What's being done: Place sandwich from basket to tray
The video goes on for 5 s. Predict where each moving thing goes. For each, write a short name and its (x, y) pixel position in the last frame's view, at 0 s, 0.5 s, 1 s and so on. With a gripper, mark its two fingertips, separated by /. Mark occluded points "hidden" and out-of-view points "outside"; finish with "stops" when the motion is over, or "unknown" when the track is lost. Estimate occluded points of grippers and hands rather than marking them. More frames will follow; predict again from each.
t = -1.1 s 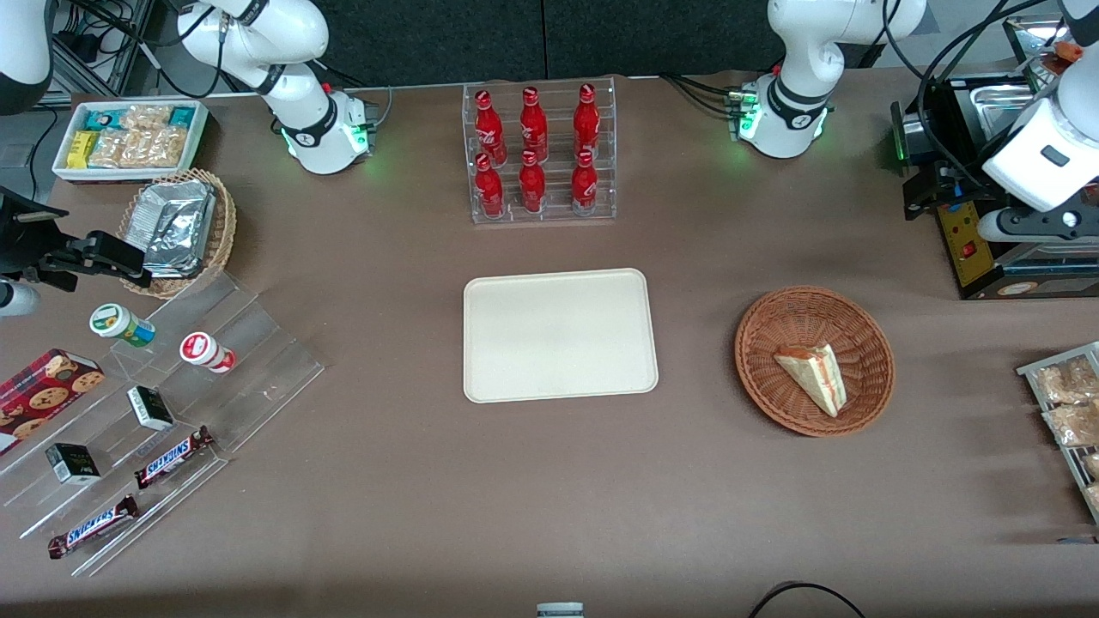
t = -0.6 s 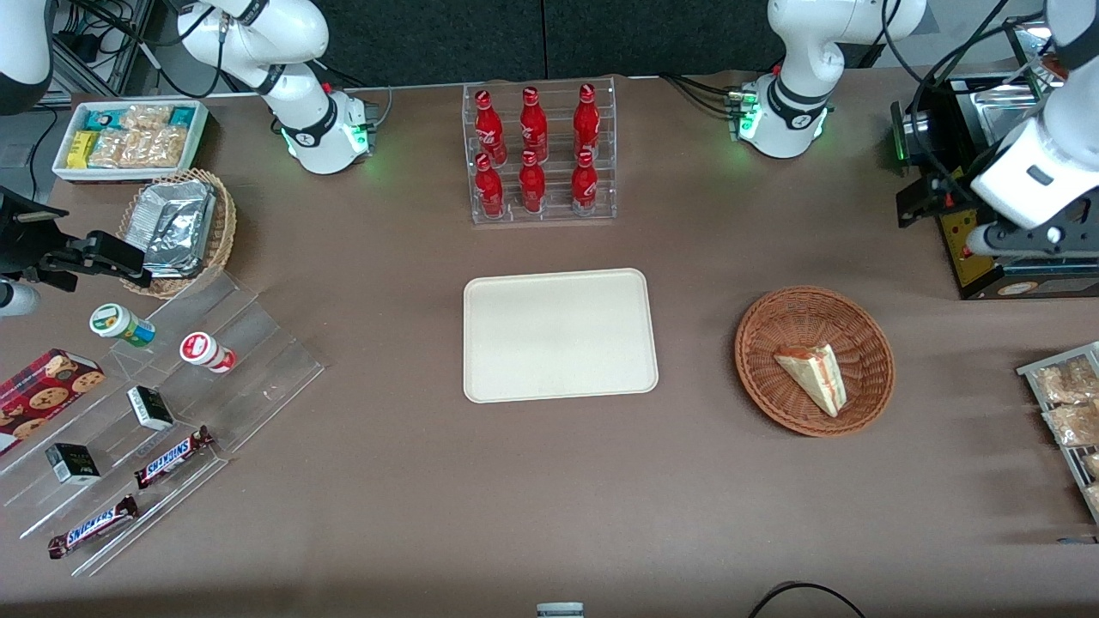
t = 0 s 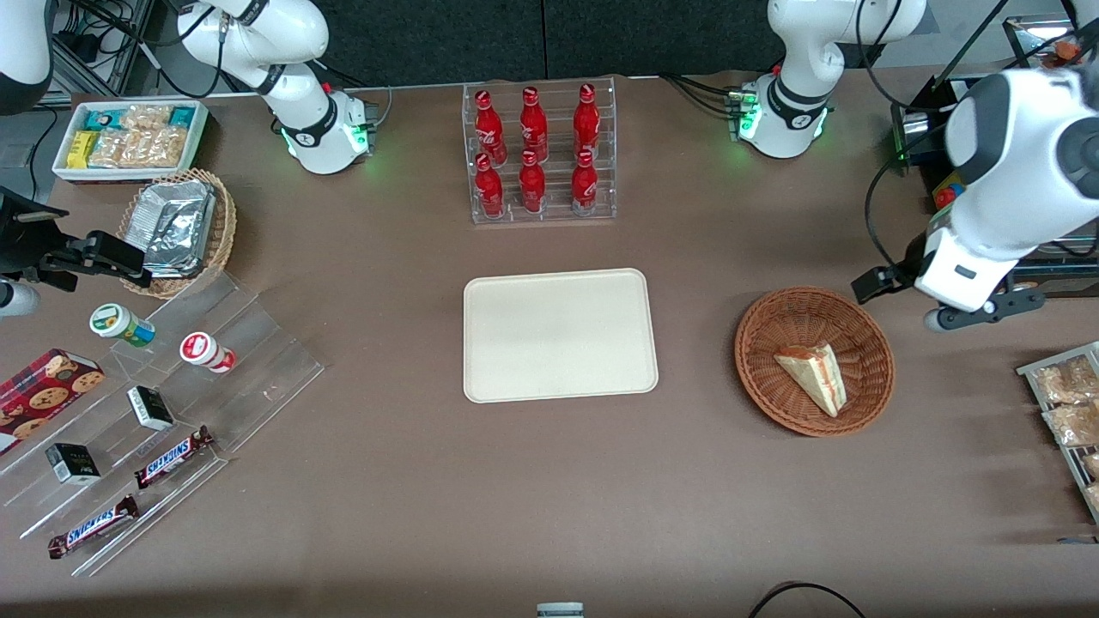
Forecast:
wrapped triangular sandwich: (816, 376) (816, 376) (816, 376) (816, 376) (816, 376) (816, 376) (792, 357) (766, 336) (695, 322) (603, 310) (567, 309)
gripper: (862, 298)/(917, 284) (864, 330)/(907, 308) (827, 350)/(865, 325) (807, 357)/(844, 332) (803, 366)/(839, 341) (802, 369)/(831, 348) (810, 366)/(822, 358) (789, 315)/(797, 311) (663, 275)/(672, 274) (577, 279)/(584, 279) (561, 281)/(568, 280)

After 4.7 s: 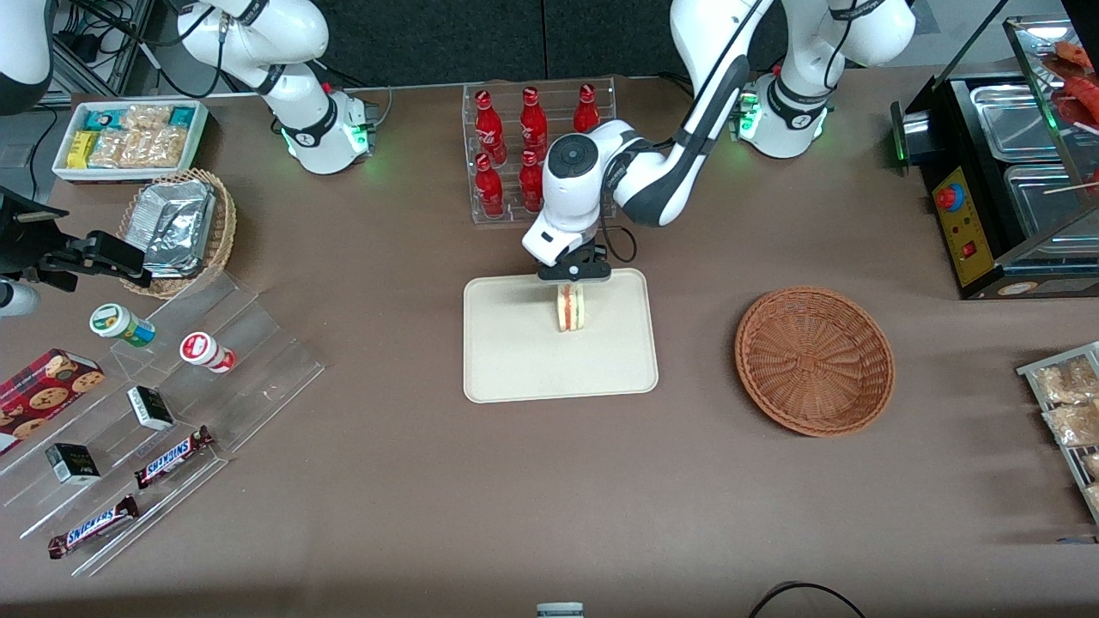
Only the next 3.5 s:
gripper: (567, 278)/(575, 277) (557, 284)/(565, 284) (557, 292)/(565, 292) (548, 293)/(578, 291) (576, 269)/(627, 259) (683, 238)/(743, 229) (811, 212)/(878, 213) (901, 202)/(972, 203)

